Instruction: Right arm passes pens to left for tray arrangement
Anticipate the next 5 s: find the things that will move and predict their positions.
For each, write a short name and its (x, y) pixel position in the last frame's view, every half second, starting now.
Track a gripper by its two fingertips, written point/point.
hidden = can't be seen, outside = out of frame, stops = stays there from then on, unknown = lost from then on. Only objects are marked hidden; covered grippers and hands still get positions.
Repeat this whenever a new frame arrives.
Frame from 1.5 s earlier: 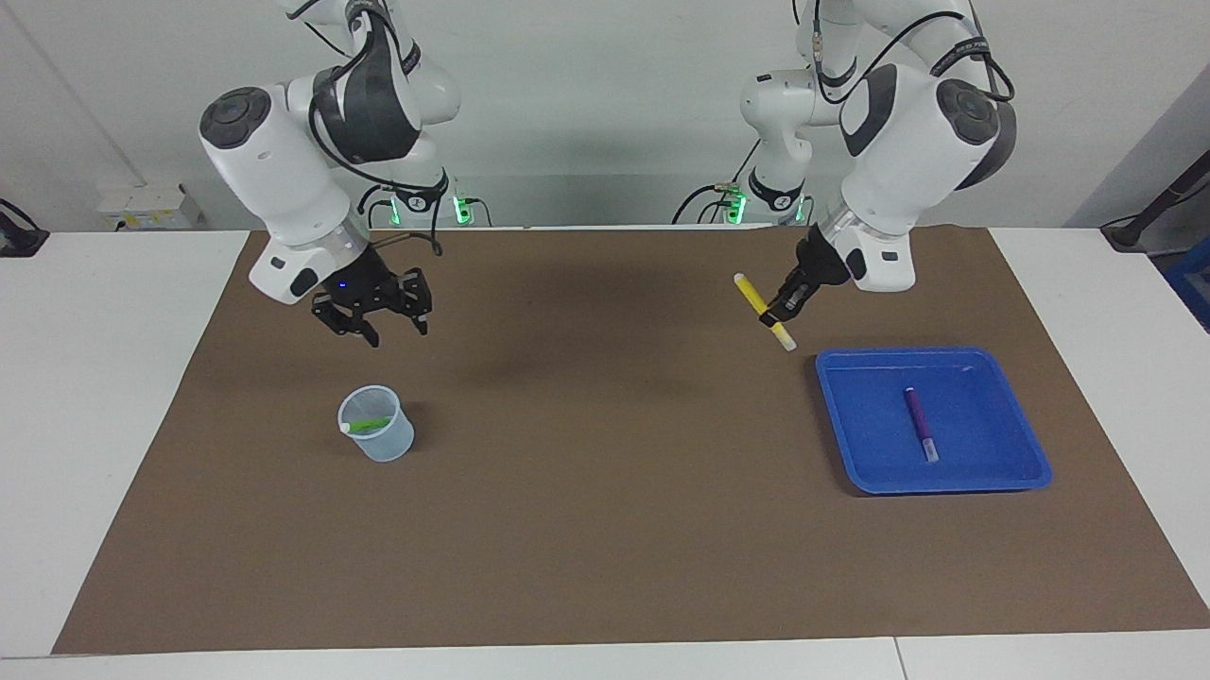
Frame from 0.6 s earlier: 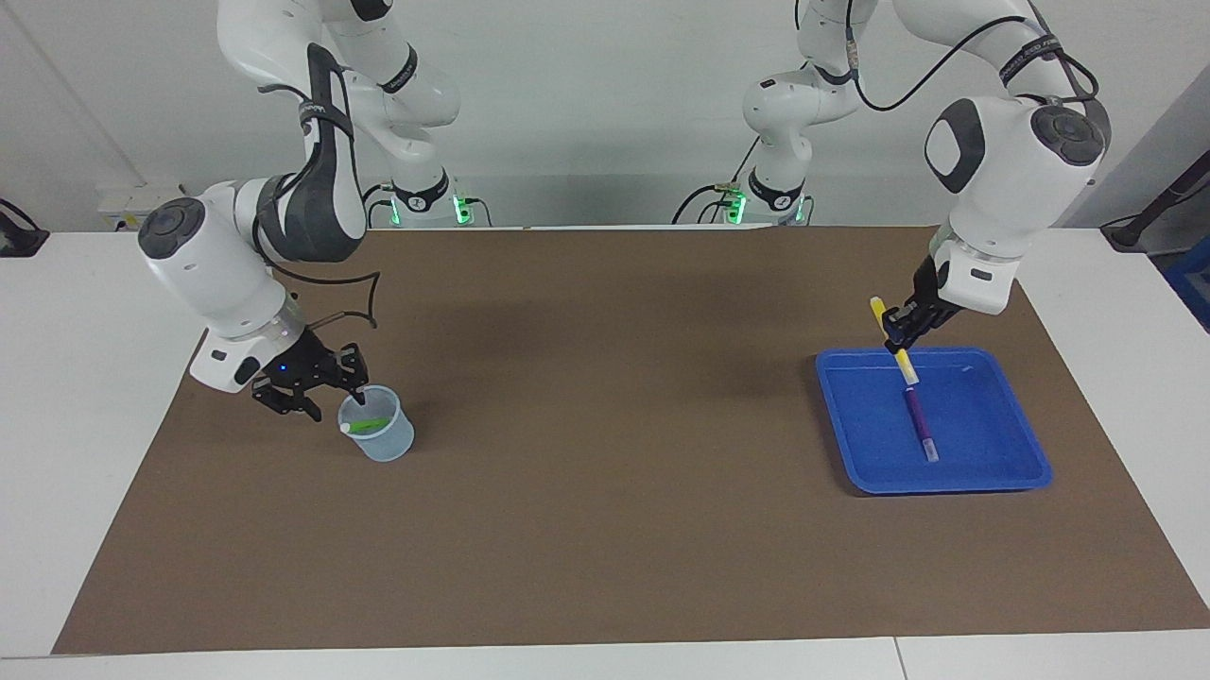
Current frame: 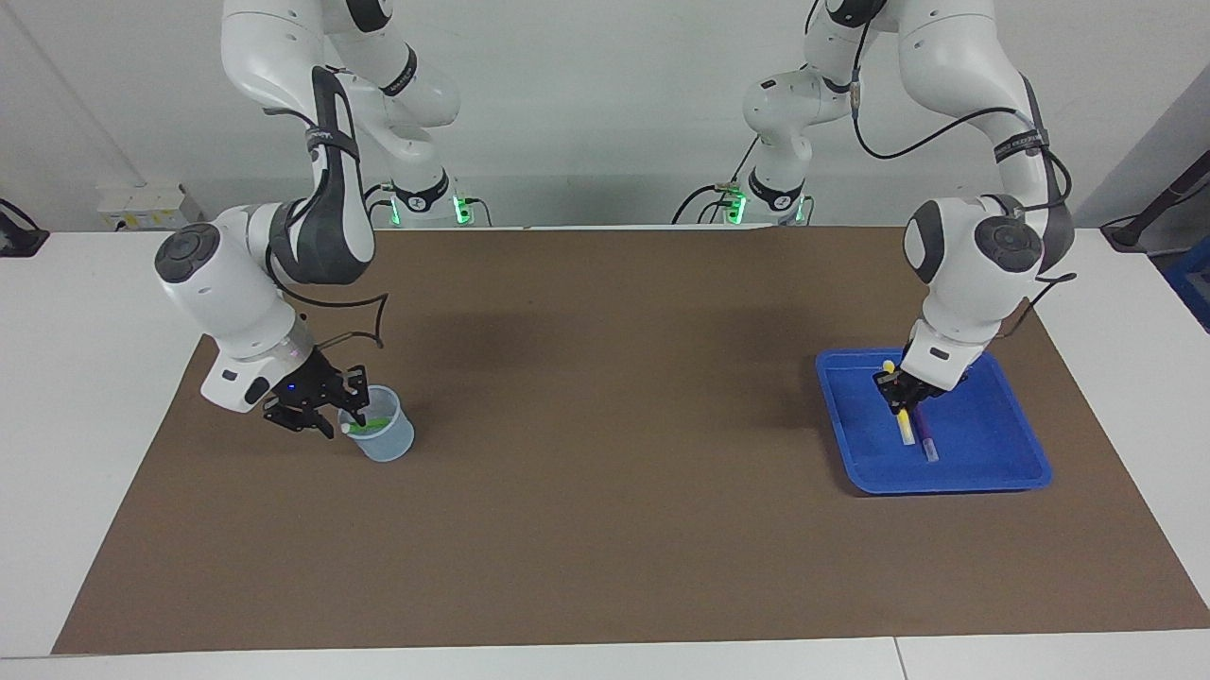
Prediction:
yellow pen: (898, 402) (885, 410) (873, 417) stops
green pen: (367, 425) (367, 425) (367, 425) (362, 417) (356, 404) (342, 363) (367, 334) (461, 324) (532, 321) (538, 319) (552, 313)
robot's left gripper: (898, 411)/(908, 409) (875, 425)/(885, 424) (871, 426)/(881, 425) (863, 425)/(882, 423) (874, 415)/(894, 412) (841, 393)/(850, 391) (705, 354)/(706, 354) (638, 335)/(649, 322) (612, 343)/(608, 304) (587, 343)/(563, 299) (562, 345)/(538, 304)
robot's right gripper: (332, 434)/(362, 422) (340, 432)/(357, 426) (346, 431)/(358, 427) (347, 430)/(359, 426) (341, 417)/(353, 412) (317, 364)/(330, 358) (338, 334)/(350, 331) (427, 326)/(437, 326) (502, 321)/(512, 322) (501, 322)/(511, 323) (521, 312)/(529, 315)

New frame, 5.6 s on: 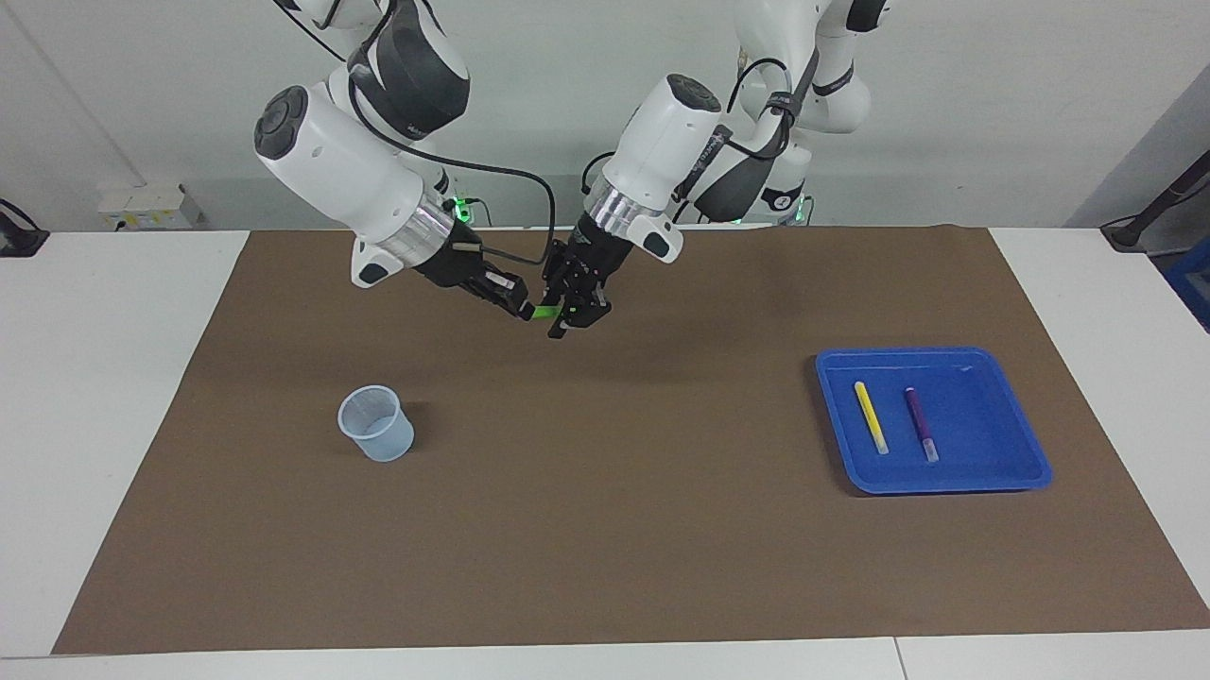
green pen: (554, 312) (558, 314) (562, 316) (580, 322) (648, 336) (727, 353) (872, 371) (953, 393) (992, 420) (978, 422) (972, 421)
robot's left gripper: (554, 338)/(542, 317) (552, 328)/(545, 315) (552, 326)/(548, 318) (564, 330)/(561, 322) (639, 347)/(641, 339) (753, 361)/(758, 354) (860, 367)/(868, 363) (946, 381)/(957, 380) (985, 418)/(996, 417) (967, 417)/(976, 417) (960, 417)/(982, 415)
robot's right gripper: (521, 312)/(529, 315) (521, 312)/(530, 315) (520, 311)/(531, 315) (482, 312)/(523, 322) (341, 329)/(403, 325) (285, 280)/(351, 276) (285, 279)/(351, 275) (280, 278)/(346, 275) (265, 277)/(330, 276) stops

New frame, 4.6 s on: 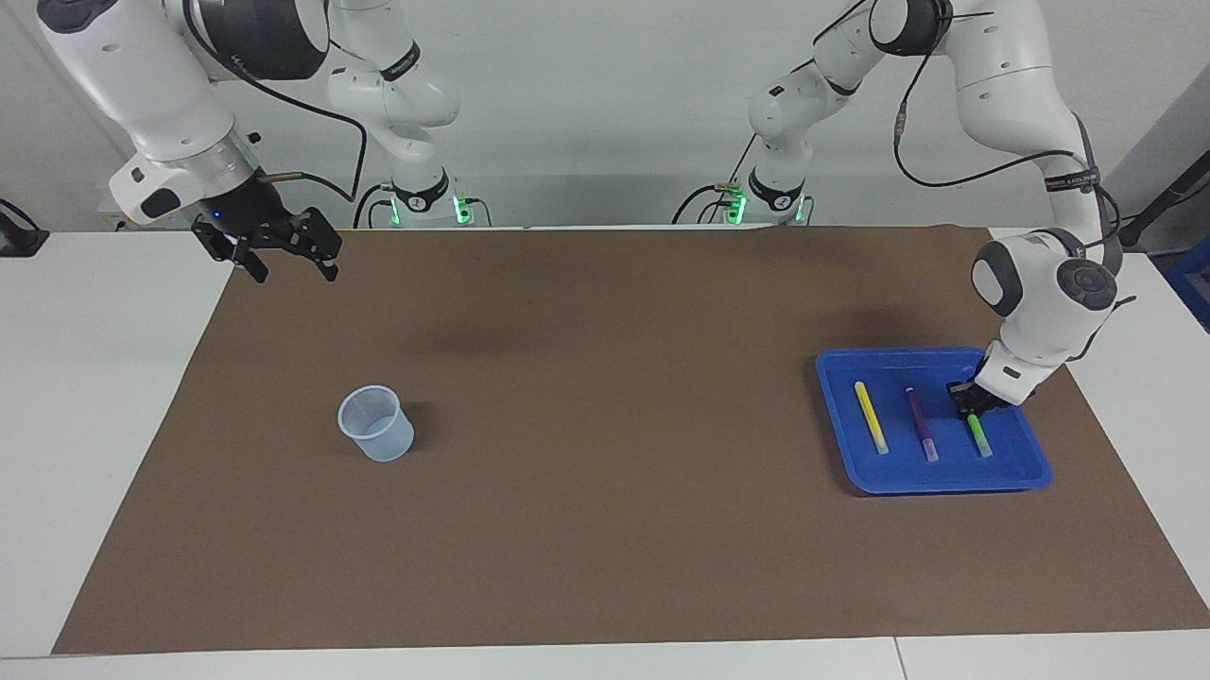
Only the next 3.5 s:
robot's left gripper: (966, 417)/(975, 416) (957, 417)/(986, 415) (967, 417)/(1022, 413) (954, 368)/(1016, 366) (918, 289)/(985, 288) (881, 243)/(950, 247) (885, 256)/(954, 260) (887, 278)/(953, 281)

